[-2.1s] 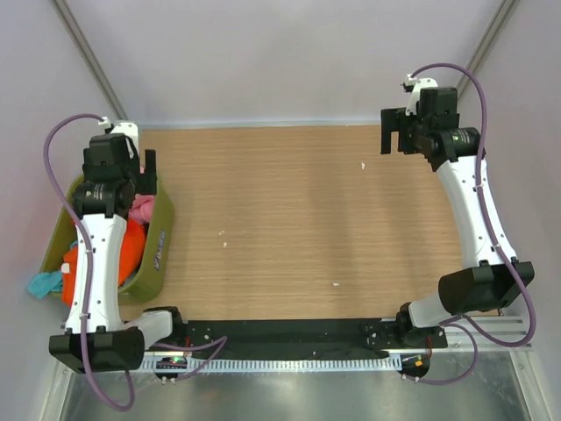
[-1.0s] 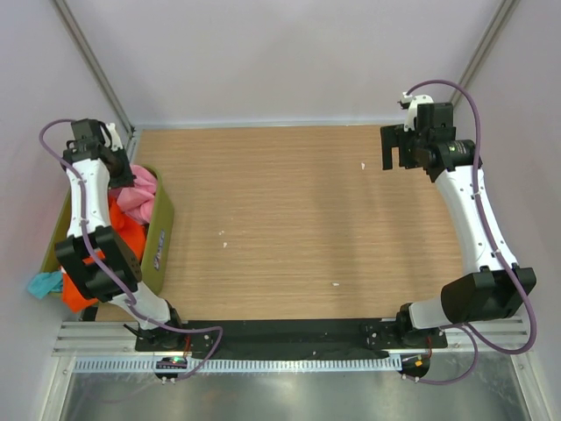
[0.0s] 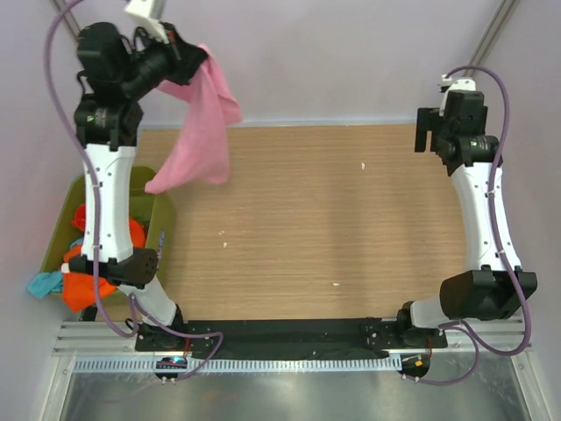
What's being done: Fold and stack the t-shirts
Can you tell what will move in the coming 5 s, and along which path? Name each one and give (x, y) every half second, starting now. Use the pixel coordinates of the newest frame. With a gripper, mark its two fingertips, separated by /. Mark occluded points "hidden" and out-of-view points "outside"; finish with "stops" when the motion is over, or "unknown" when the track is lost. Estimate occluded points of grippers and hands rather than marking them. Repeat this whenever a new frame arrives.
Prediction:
pink t-shirt: (200, 128) (320, 163) (356, 239) (356, 239) (356, 239) (343, 236) (329, 232) (316, 229) stops
robot's left gripper: (207, 50)/(207, 50) (287, 63)/(305, 78) (252, 161)/(275, 179) (251, 195)/(272, 208) (250, 175)/(272, 189) (248, 171)/(271, 186) (200, 145)/(229, 153) (217, 151)/(243, 160) (243, 204)/(264, 212) (268, 160)/(285, 169) (312, 180)/(324, 197)
robot's right gripper: (427, 142)/(465, 142) (455, 149)/(495, 155) (400, 192)/(431, 191) (387, 201)/(411, 202) (386, 189)/(408, 190) (393, 186)/(394, 186) (327, 171)/(329, 170) (366, 175)/(382, 172) (365, 193)/(381, 191) (366, 194)/(381, 192) (379, 197)/(395, 196)

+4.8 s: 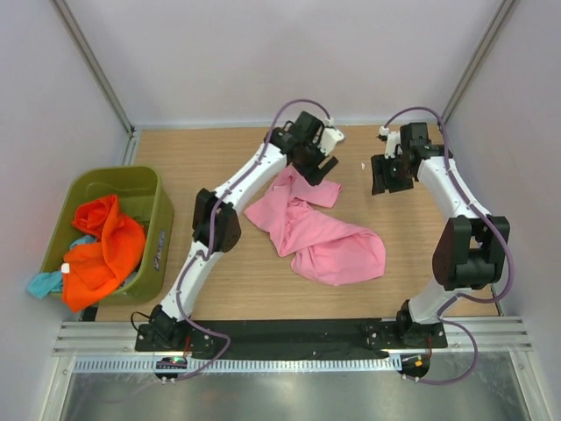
pink t-shirt: (316, 229) (316, 229) (316, 231) (314, 190) (272, 178) (267, 183) (264, 184) (261, 183) (261, 183) (268, 164) (287, 166)
robot's left gripper: (305, 167)/(319, 183) (303, 181)/(316, 196) (305, 195)/(305, 195) (283, 110)/(284, 110) (264, 112)/(264, 112) (236, 124)/(236, 124) (209, 134)/(210, 135) (204, 137)/(204, 137) (205, 139)/(206, 139) (202, 119)/(202, 119) (200, 93)/(200, 93)
robot's right gripper: (374, 193)/(390, 191) (382, 200)/(399, 199) (385, 200)/(399, 199) (384, 199)/(398, 198) (383, 194)/(397, 193) (344, 189)/(355, 185) (314, 191)/(324, 187) (306, 197)/(317, 192) (314, 192)/(316, 191) (351, 147)/(351, 147) (408, 123)/(408, 123)

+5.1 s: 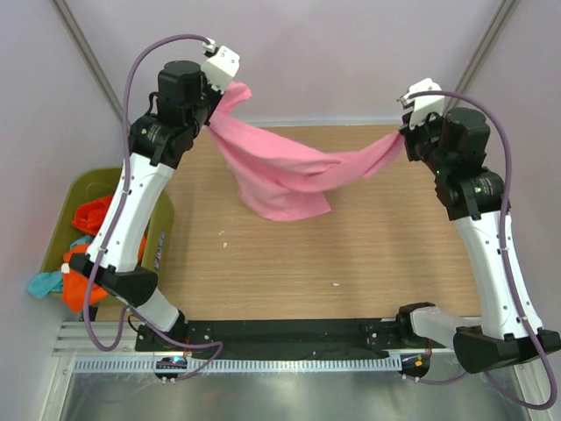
pink t-shirt: (289, 167) (285, 220) (288, 226) (288, 227) (288, 227) (288, 227) (288, 227) (296, 187) (297, 162) (299, 174) (296, 205)
robot's left gripper: (201, 95)/(201, 95) (211, 161)/(211, 161) (218, 176)/(218, 176) (218, 177)/(219, 177) (215, 177)/(216, 177) (212, 179)/(213, 179) (212, 179)/(212, 179) (211, 129)/(211, 129) (215, 106)/(216, 106) (220, 126)/(220, 126) (227, 215)/(234, 217)
robot's right gripper: (406, 128)/(406, 128) (371, 194)/(397, 181) (347, 197)/(364, 191) (310, 190)/(323, 182) (291, 196)/(301, 188) (280, 206)/(289, 198) (286, 201)/(286, 201) (348, 111)/(348, 111) (368, 120)/(368, 120) (388, 127)/(388, 127) (379, 176)/(379, 176)

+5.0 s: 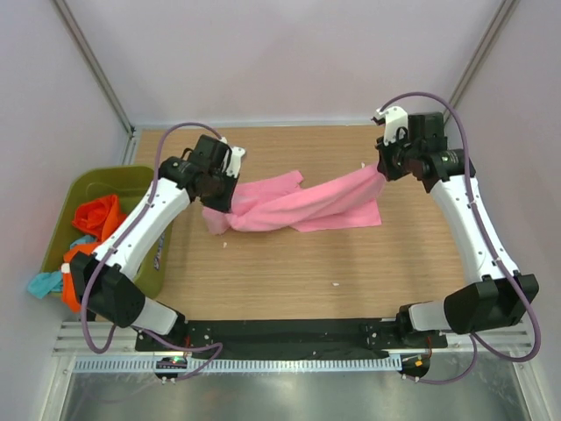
pink t-shirt: (298, 203) (280, 218) (280, 218) (280, 218) (281, 218) (285, 214) (311, 195) (348, 170) (348, 195) (325, 216) (312, 226)
robot's left gripper: (228, 209)/(229, 210) (231, 198)/(247, 202) (238, 220)/(250, 222) (243, 223)/(253, 224) (246, 225)/(249, 225) (245, 227)/(245, 227) (245, 145)/(245, 145) (227, 114)/(227, 114) (229, 146)/(230, 146) (233, 221)/(233, 221) (218, 226)/(229, 226)
robot's right gripper: (380, 168)/(380, 168) (381, 193)/(381, 193) (383, 193)/(383, 193) (385, 195)/(385, 195) (386, 197)/(386, 197) (386, 197)/(386, 197) (421, 137)/(422, 137) (444, 106)/(444, 106) (439, 134)/(439, 134) (400, 203)/(400, 203) (399, 207)/(399, 207)

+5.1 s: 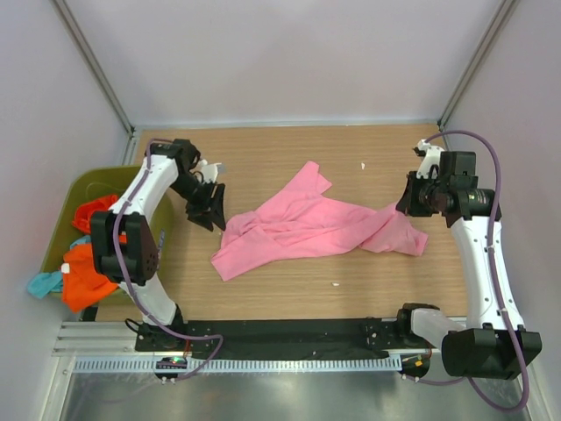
pink t-shirt: (311, 226) (311, 226) (311, 226) (311, 226) (311, 226) (314, 225) (326, 204) (337, 165) (328, 154) (323, 136) (310, 127)
robot's left gripper: (215, 230)/(225, 229) (198, 246)/(209, 246) (202, 251)/(210, 255) (206, 257)/(213, 261) (211, 257)/(216, 260) (214, 261)/(214, 261) (219, 185)/(219, 185) (206, 122)/(206, 122) (189, 80)/(189, 80) (181, 47)/(181, 47) (98, 15)/(98, 15)
robot's right gripper: (399, 207)/(399, 207) (399, 207)/(399, 207) (398, 207)/(398, 207) (398, 208)/(398, 208) (398, 208)/(398, 208) (398, 210)/(398, 210) (427, 155)/(427, 155) (457, 100)/(457, 100) (461, 99)/(461, 99) (466, 75)/(467, 75) (544, 83)/(544, 83)

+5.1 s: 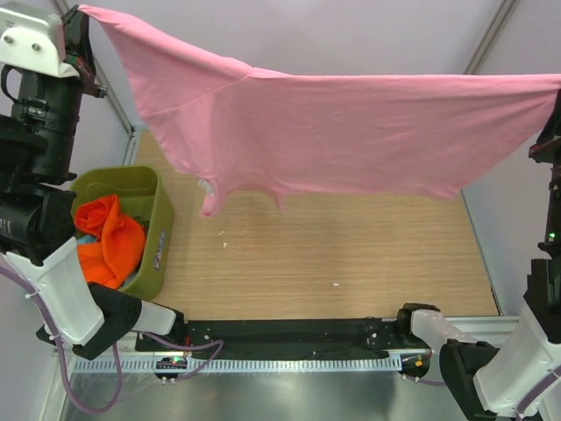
pink t-shirt: (307, 125) (320, 210) (322, 224) (317, 197) (316, 193) (316, 203) (316, 205) (316, 205) (316, 205) (316, 205) (321, 192)
robot's left gripper: (84, 6)/(85, 6) (165, 58)/(166, 58) (219, 125)/(219, 125) (220, 105)/(220, 105) (230, 110)/(230, 110) (233, 144)/(233, 145) (242, 159)/(242, 159) (244, 170)/(244, 170) (245, 171)/(245, 171) (246, 169)/(246, 169) (236, 132)/(236, 132)
robot's right gripper: outside (495, 108)/(495, 108) (430, 149)/(430, 149) (419, 146)/(420, 146) (417, 148)/(417, 148) (389, 183)/(404, 182) (390, 180)/(401, 179) (394, 198)/(402, 198) (396, 201)/(404, 201) (402, 202)/(402, 202) (430, 142)/(430, 142)

